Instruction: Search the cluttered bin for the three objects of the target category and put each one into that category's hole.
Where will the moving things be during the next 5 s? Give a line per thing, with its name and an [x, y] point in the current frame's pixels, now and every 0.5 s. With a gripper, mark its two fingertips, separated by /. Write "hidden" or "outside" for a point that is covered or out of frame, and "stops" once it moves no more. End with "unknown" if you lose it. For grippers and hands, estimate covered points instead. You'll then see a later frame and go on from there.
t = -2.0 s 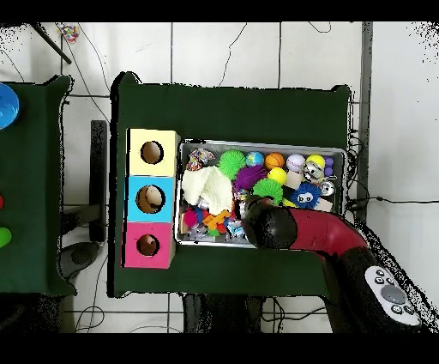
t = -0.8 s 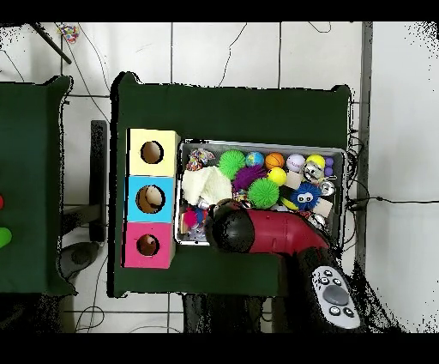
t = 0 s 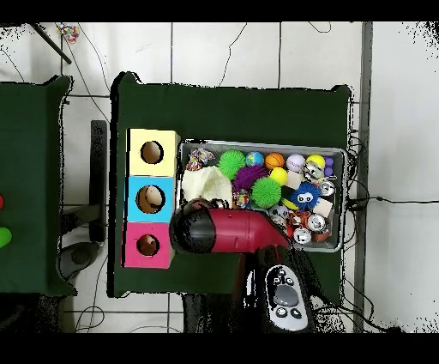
gripper: [208, 205]/[208, 205] [206, 207]/[206, 207] [223, 203]/[223, 203] [265, 211]/[265, 211] [303, 243]/[303, 243] [286, 259]/[286, 259] [275, 261]/[275, 261] [276, 259]/[276, 259] [276, 259]/[276, 259] [281, 256]/[281, 256] [288, 254]/[288, 254]

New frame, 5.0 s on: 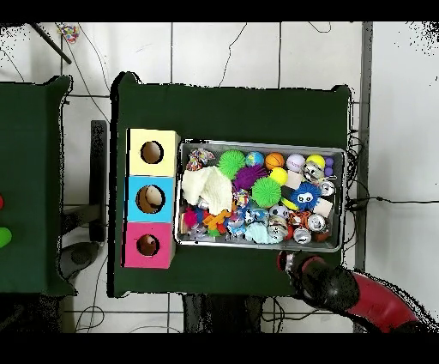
gripper: [287, 254]/[287, 254] [292, 249]/[295, 249] [288, 244]/[301, 246] [283, 247]/[296, 248] [287, 249]/[299, 250] [292, 244]/[304, 245] [287, 224]/[300, 225] [284, 197]/[297, 197] [297, 191]/[309, 193] [323, 193]/[336, 196] [329, 206]/[342, 208]

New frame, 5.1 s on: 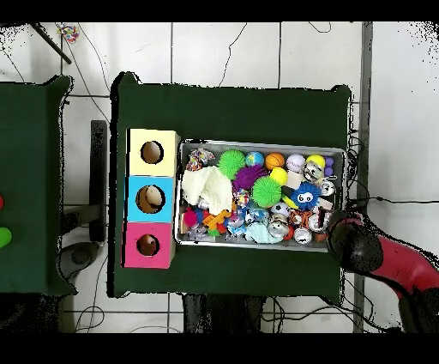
gripper: [326, 209]/[339, 211] [314, 227]/[327, 229] [315, 240]/[328, 241] [312, 239]/[325, 240] [305, 236]/[318, 237] [307, 236]/[320, 237] [315, 236]/[328, 237] [321, 227]/[334, 229] [320, 217]/[334, 217] stops

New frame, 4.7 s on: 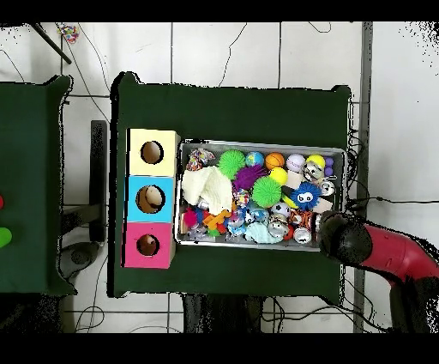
gripper: [321, 217]/[335, 217] [324, 217]/[338, 218] [317, 225]/[331, 225] [301, 241]/[314, 241] [298, 250]/[312, 250] [297, 253]/[310, 253] [281, 246]/[294, 244] [263, 240]/[276, 237] [262, 236]/[275, 235] stops

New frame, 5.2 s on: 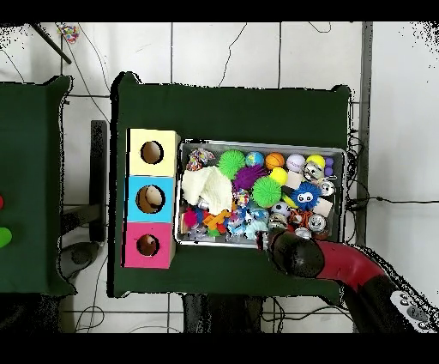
small soccer ball: [281, 210] [281, 210] [282, 208] [284, 205] [285, 204] [286, 204] [284, 203] [284, 200] [283, 195] [287, 194] [288, 194]
silver bell: [278, 224] [278, 223] [279, 221] hidden hidden [280, 216] [283, 217] [288, 214] [294, 206] hidden hidden
gripper: [262, 234]/[274, 232] [261, 232]/[273, 231] [261, 228]/[273, 227] [260, 224]/[272, 223] [260, 223]/[271, 222] [265, 226]/[276, 225] [272, 228]/[283, 226] [280, 223]/[291, 221] [285, 208]/[296, 206] [292, 201]/[303, 199] [292, 199]/[304, 198]

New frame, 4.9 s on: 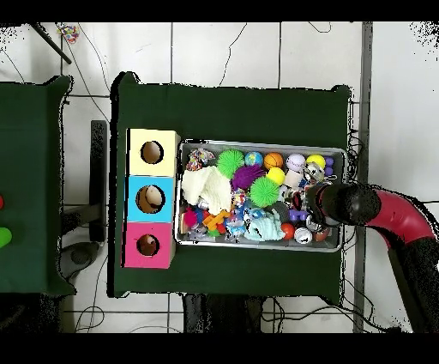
gripper: [292, 199]/[304, 198] [293, 199]/[304, 198] [295, 196]/[307, 195] [294, 188]/[305, 186] [300, 184]/[300, 184] [298, 188]/[298, 188] [290, 191]/[303, 188] [292, 190]/[305, 188] [292, 189]/[305, 187] [290, 189]/[304, 188] [289, 192]/[301, 191]

